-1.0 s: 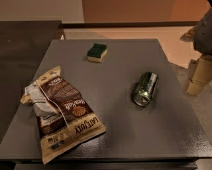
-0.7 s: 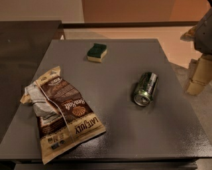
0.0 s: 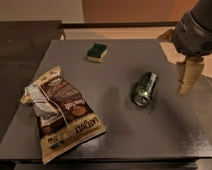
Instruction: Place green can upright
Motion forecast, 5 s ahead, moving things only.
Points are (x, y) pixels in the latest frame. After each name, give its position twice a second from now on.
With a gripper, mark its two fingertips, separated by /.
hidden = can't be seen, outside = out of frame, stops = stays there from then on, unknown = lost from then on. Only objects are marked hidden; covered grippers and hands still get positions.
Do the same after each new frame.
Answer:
green soda can: (146, 89) (146, 89) (146, 89) (146, 89) (146, 89) (146, 89) (145, 88) (142, 83) (135, 75) (131, 72) (127, 69)
robot gripper: (158, 39)/(180, 95) (141, 45)/(176, 98) (126, 55)/(173, 102) (121, 66)/(173, 102) (118, 74)/(173, 103) (124, 83)/(164, 102) (131, 89)/(155, 99) (127, 82)/(150, 95) (122, 69)/(141, 87) (120, 62)/(133, 82) (119, 55)/(124, 76)

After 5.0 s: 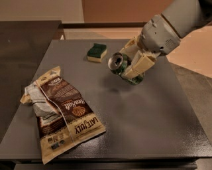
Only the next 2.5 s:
green soda can: (127, 69) (124, 71) (124, 74) (123, 76) (122, 77) (122, 78)
robot gripper: (119, 55)/(124, 76) (121, 55)/(122, 77) (125, 58)/(122, 79) (125, 60)/(122, 79) (126, 62)/(122, 80) (126, 64)/(122, 81)

